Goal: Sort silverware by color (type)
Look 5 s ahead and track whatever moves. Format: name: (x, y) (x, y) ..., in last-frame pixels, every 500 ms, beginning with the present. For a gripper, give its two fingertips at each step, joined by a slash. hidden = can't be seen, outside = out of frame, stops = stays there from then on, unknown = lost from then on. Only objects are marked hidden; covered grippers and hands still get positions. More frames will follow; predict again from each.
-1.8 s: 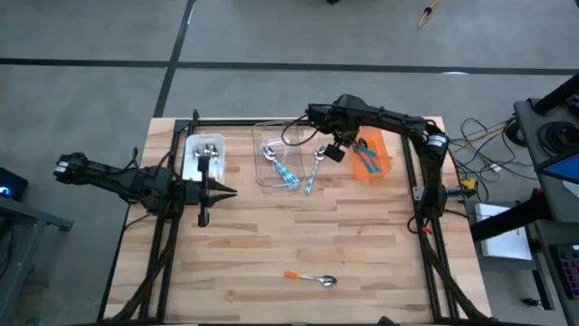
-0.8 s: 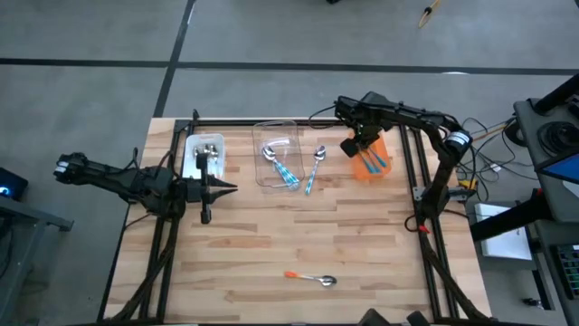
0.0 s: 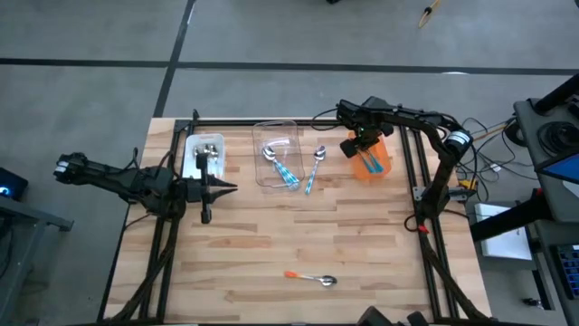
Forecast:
robot's left gripper: (237, 187)/(237, 188) (237, 186)/(237, 187) (237, 186)/(237, 187) (237, 186)/(237, 187) (237, 186)/(237, 187) (237, 186)/(237, 187) (237, 186)/(237, 187) (237, 186)/(237, 187) (237, 186)/(237, 187) (241, 187)/(241, 188) (259, 191)/(259, 192)
robot's right gripper: (365, 148)/(365, 148) (364, 148)/(365, 148) (364, 151)/(364, 151) (364, 153)/(364, 153) (363, 155)/(364, 155) (362, 153)/(362, 153) (363, 154)/(364, 153) (364, 153)/(365, 152) (365, 146)/(366, 145) (348, 142)/(349, 141) (331, 175)/(331, 174)

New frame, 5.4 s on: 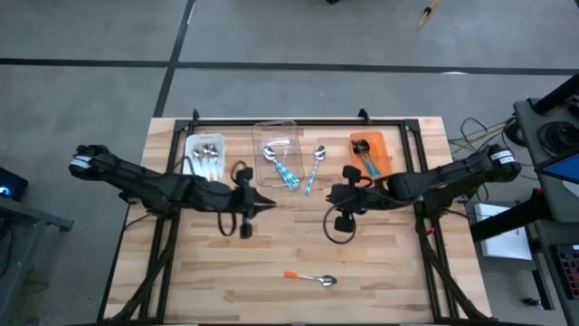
spoon with orange handle: (311, 278) (311, 278) (311, 278) (311, 278) (311, 278) (311, 278) (311, 276) (311, 275) (307, 268) (296, 252) (274, 223)
robot's left gripper: (276, 203)/(276, 204) (285, 235)/(286, 236) (303, 255)/(303, 256) (314, 261)/(314, 269) (318, 271)/(318, 281) (317, 273)/(317, 283) (314, 272)/(314, 282) (313, 275)/(313, 278) (314, 270)/(314, 270) (307, 255)/(307, 255) (279, 220)/(279, 220)
robot's right gripper: (326, 199)/(326, 197) (326, 198)/(326, 197) (324, 200)/(324, 198) (326, 213)/(326, 212) (332, 233)/(332, 231) (331, 236)/(331, 235) (331, 236)/(331, 235) (331, 236)/(331, 235) (331, 236)/(331, 235) (331, 236)/(331, 235) (330, 227)/(330, 226)

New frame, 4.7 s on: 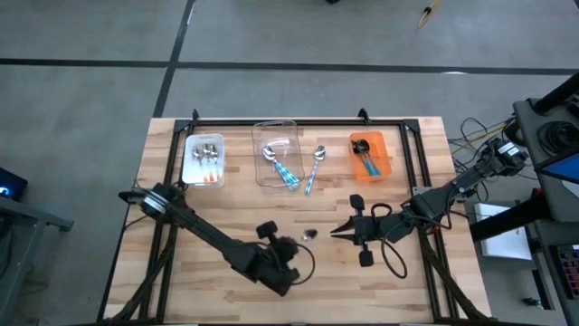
spoon with orange handle: (292, 245) (259, 209) (224, 176) (204, 152) (198, 148) (199, 151) (199, 153) (200, 156) (201, 158) (202, 162) (203, 163)
robot's left gripper: (298, 243)/(298, 243) (265, 206)/(265, 206) (228, 173)/(228, 173) (200, 147)/(200, 147) (201, 148)/(201, 148) (203, 154)/(203, 154) (203, 155)/(203, 155) (204, 154)/(204, 154) (204, 157)/(204, 157) stops
robot's right gripper: (331, 236)/(331, 234) (328, 223)/(328, 221) (320, 186)/(320, 185) (322, 150)/(323, 148) (328, 145)/(328, 143) stops

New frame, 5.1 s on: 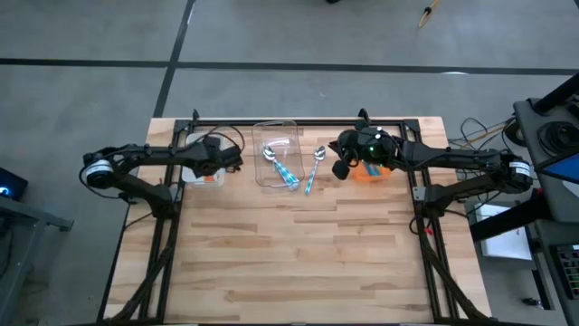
robot's left gripper: (210, 157)/(211, 157) (244, 148)/(245, 148) (270, 158)/(270, 158) (259, 158)/(259, 158) (256, 157)/(256, 157) (248, 157)/(248, 157) stops
robot's right gripper: (328, 145)/(329, 144) (320, 160)/(321, 159) (315, 165)/(315, 164) (312, 158)/(313, 158) (310, 158)/(311, 157) (316, 160)/(317, 159) (318, 162)/(319, 161) (313, 165)/(314, 165) (316, 164)/(317, 164) (315, 168)/(316, 168) (314, 177)/(315, 177)

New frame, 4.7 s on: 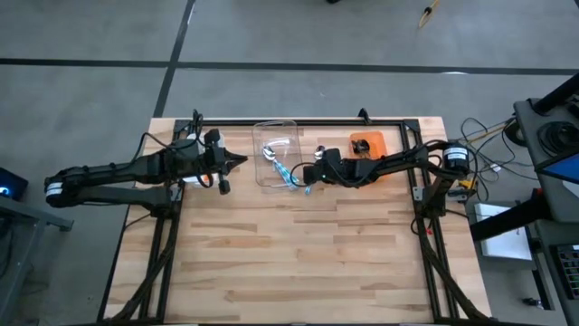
robot's right gripper: (316, 168)/(317, 168) (312, 185)/(312, 185) (307, 190)/(307, 189) (315, 188)/(316, 187) (307, 184)/(308, 184) (312, 189)/(313, 188) (324, 183)/(325, 182) (320, 175)/(321, 175) (321, 174)/(322, 174) (319, 178)/(322, 177) (318, 176)/(326, 174)

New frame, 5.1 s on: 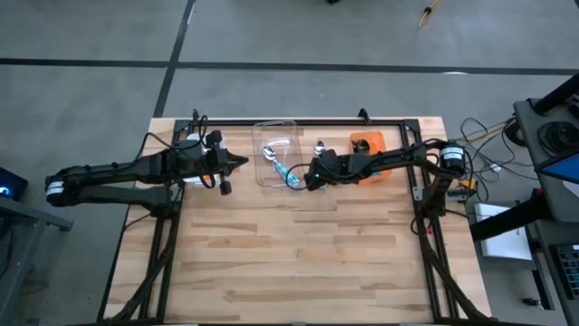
spoon with blue-and-white patterned handle: (321, 166) (323, 164) (326, 163) (324, 161) (309, 156) (293, 151) (283, 152) (277, 158) (277, 158) stops
robot's right gripper: (318, 176)/(326, 173) (320, 180)/(328, 177) (325, 180)/(326, 179) (332, 173)/(334, 173) (325, 156)/(327, 156) (305, 157)/(306, 156) (287, 159)/(288, 158) (285, 162)/(286, 161) stops

